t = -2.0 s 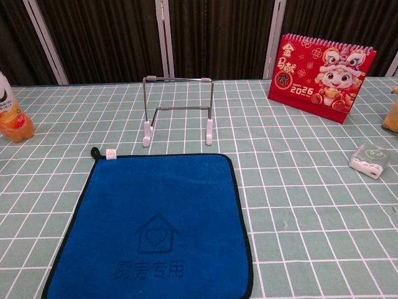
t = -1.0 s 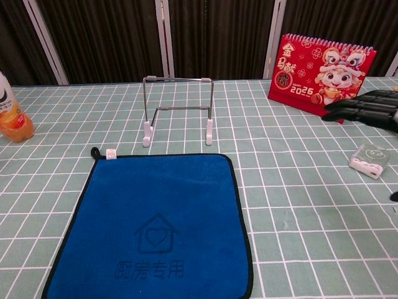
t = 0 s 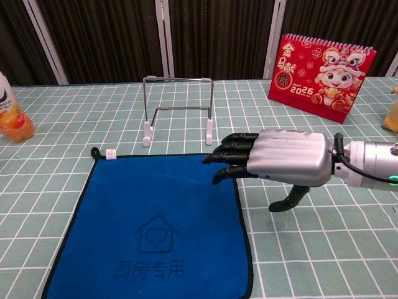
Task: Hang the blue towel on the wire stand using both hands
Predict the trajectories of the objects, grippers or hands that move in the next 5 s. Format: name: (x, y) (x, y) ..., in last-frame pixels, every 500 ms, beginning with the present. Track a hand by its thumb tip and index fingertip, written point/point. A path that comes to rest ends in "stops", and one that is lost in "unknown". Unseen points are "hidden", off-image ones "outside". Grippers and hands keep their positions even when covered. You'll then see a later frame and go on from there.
blue towel: (155, 226) (155, 226) (155, 226) (155, 226) (154, 227) (153, 227) (153, 226) (156, 225) (159, 225) (162, 224) (164, 223)
left robot hand: outside outside outside outside outside outside (11, 200)/(45, 168) (32, 212)/(64, 183) (56, 217)/(87, 192) (67, 217)/(96, 193) (80, 212)/(103, 189)
right robot hand: (270, 209)/(213, 183) (283, 211)/(228, 189) (268, 216)/(214, 192) (249, 221)/(195, 199) (234, 215)/(187, 197) (224, 209)/(198, 200) (223, 202)/(210, 199) (226, 196)/(213, 192) (228, 196)/(216, 192) (231, 191)/(218, 187) (234, 191)/(221, 186)

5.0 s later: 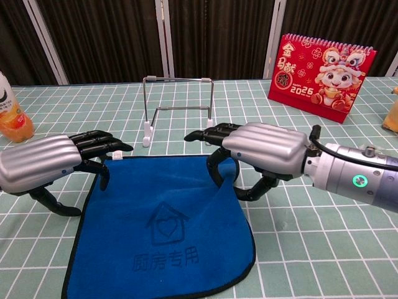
blue towel: (164, 223) (170, 222) (174, 221) (176, 220) (177, 214) (179, 177) (175, 114) (166, 61) (165, 38) (169, 45) (175, 77)
left robot hand: (80, 212)/(103, 189) (88, 213)/(113, 192) (96, 211)/(114, 194) (102, 200)/(113, 197) (104, 185)/(113, 188) (104, 137)/(113, 139) (104, 70)/(112, 67) (106, 22)/(112, 7) outside (104, 7)/(110, 0) (103, 42)/(111, 36)
right robot hand: (234, 191)/(221, 186) (239, 188)/(225, 183) (243, 187)/(229, 181) (245, 187)/(232, 181) (246, 179)/(232, 172) (242, 133)/(226, 124) (232, 62)/(213, 50) (225, 20)/(209, 5) outside (231, 7)/(219, 0) (240, 50)/(228, 35)

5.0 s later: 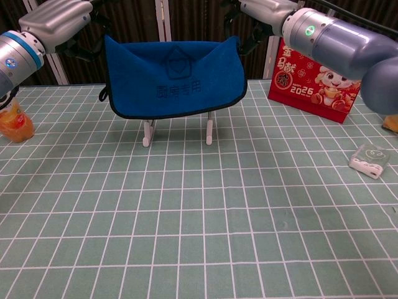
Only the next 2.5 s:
blue towel: (175, 77) (179, 91) (177, 95) (170, 105) stops
left robot hand: (103, 42)/(111, 36) (107, 61)/(114, 53) (105, 71)/(114, 62) (103, 82)/(117, 73) (89, 90)/(102, 38) (37, 82)/(47, 15)
right robot hand: (240, 50)/(228, 35) (246, 67)/(234, 53) (244, 75)/(233, 60) (235, 81)/(226, 60) (243, 84)/(228, 37) (296, 77)/(272, 23)

